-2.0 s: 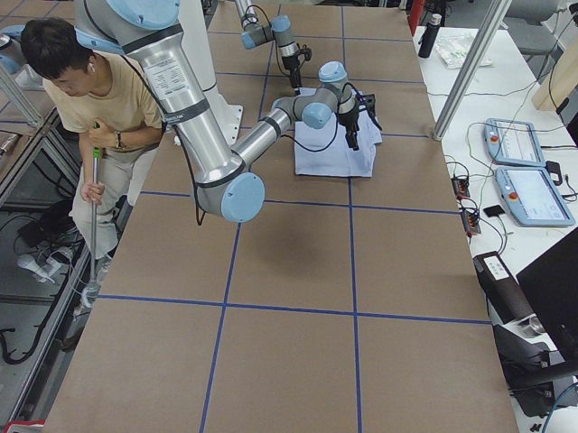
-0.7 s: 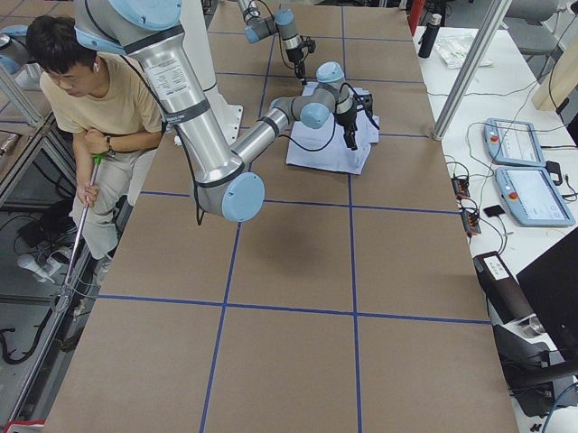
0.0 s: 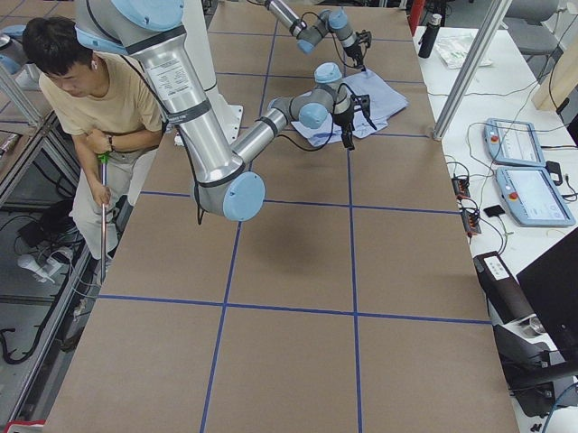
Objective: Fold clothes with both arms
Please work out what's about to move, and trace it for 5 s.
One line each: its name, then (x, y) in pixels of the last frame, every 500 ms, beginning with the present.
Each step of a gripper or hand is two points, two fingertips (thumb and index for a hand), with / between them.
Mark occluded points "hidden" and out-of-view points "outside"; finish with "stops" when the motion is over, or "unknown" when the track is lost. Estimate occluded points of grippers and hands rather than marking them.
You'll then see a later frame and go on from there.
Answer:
light blue shirt: (350, 107) (354, 106) (356, 106) (356, 106) (356, 106) (356, 106) (356, 106) (353, 107) (347, 110) (340, 113) (337, 114)
hand on the left: (107, 198)/(105, 208) (98, 193)/(94, 203) (99, 195)/(95, 205) (105, 202)/(101, 211) (111, 208)/(108, 217) (102, 204)/(99, 214) (98, 203)/(94, 213) stops
hand on the right: (92, 131)/(88, 141) (95, 124)/(88, 134) (95, 126)/(88, 136) (93, 134)/(88, 144) (91, 141)/(88, 151) (88, 135)/(85, 145) (83, 134)/(81, 145) (81, 138)/(79, 148) stops
robot's left gripper: (360, 72)/(360, 72) (389, 77)/(389, 77) (383, 66)/(381, 74) (380, 61)/(376, 71) (379, 60)/(376, 71) (379, 60)/(375, 71) (379, 60)/(375, 71) (379, 60)/(375, 71) (379, 60)/(375, 70) (369, 61)/(367, 68) (321, 73)/(320, 74)
robot's right gripper: (353, 132)/(352, 150) (350, 129)/(350, 147) (338, 115)/(333, 132) (317, 111)/(309, 126) (311, 113)/(302, 127) (312, 121)/(306, 131) (311, 124)/(305, 134) (309, 126)/(307, 129) (307, 128)/(307, 128) (290, 125)/(290, 126) (278, 124)/(278, 124)

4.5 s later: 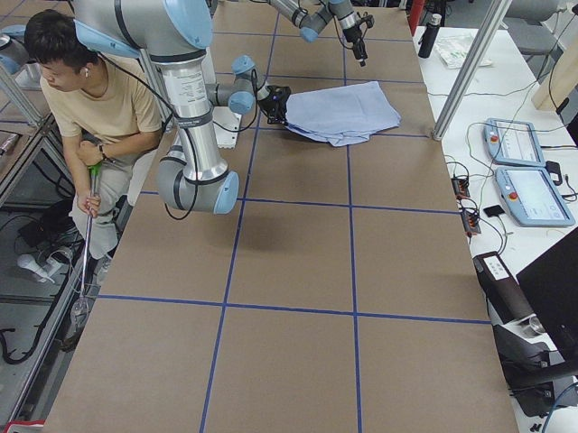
light blue shirt: (340, 113) (337, 114) (334, 115) (331, 116) (331, 116) (331, 116) (328, 117) (318, 118) (302, 119) (308, 120) (318, 121)
hand on the right: (82, 143)/(79, 152) (81, 141)/(78, 151) (80, 139)/(78, 150) (78, 137)/(78, 149) (77, 138)/(77, 149) (77, 138)/(77, 150) (76, 140)/(77, 150) (76, 142)/(77, 151) (78, 139)/(78, 149) (76, 135)/(76, 146) (73, 131)/(73, 142)
robot's left gripper: (370, 60)/(367, 68) (322, 73)/(321, 74) (277, 85)/(280, 85) (263, 98)/(268, 98) (262, 105)/(267, 106) (262, 105)/(267, 105) (264, 106)/(264, 106) (262, 89)/(262, 89) (258, 66)/(258, 66) (292, 76)/(292, 76) (324, 79)/(324, 79)
robot's right gripper: (290, 125)/(290, 126) (278, 124)/(278, 124) (278, 125)/(278, 125) (278, 125)/(278, 125) (279, 124)/(278, 125) (279, 124)/(279, 125) (279, 124)/(279, 124) (269, 120)/(269, 120) (256, 104)/(255, 105) (291, 104)/(291, 105) (321, 108)/(321, 108)

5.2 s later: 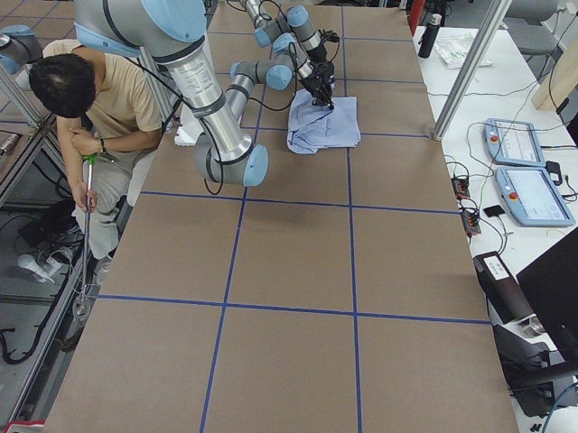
light blue shirt: (322, 122) (332, 121) (342, 121) stops
robot's left gripper: (331, 83)/(331, 83) (350, 84)/(350, 84) (367, 86)/(367, 86) (371, 76)/(374, 84) (363, 58)/(361, 66) (361, 35)/(355, 44) outside outside outside outside outside
robot's right gripper: (330, 109)/(330, 109) (350, 115)/(350, 116) (358, 121)/(356, 126) (365, 112)/(361, 125) (357, 105)/(353, 121) (338, 104)/(335, 120) (336, 121)/(337, 138) (337, 168)/(345, 189) (308, 223)/(313, 250) (281, 253)/(279, 283) (270, 267)/(267, 298)

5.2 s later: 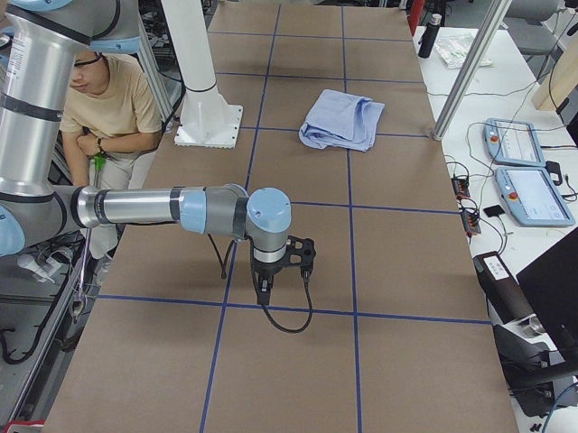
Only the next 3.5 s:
hand on the right: (81, 135)/(79, 144) (82, 135)/(79, 144) (82, 136)/(79, 144) (81, 138)/(79, 146) (85, 139)/(82, 147) (85, 135)/(82, 143) (83, 127)/(80, 135) (81, 120)/(79, 128)

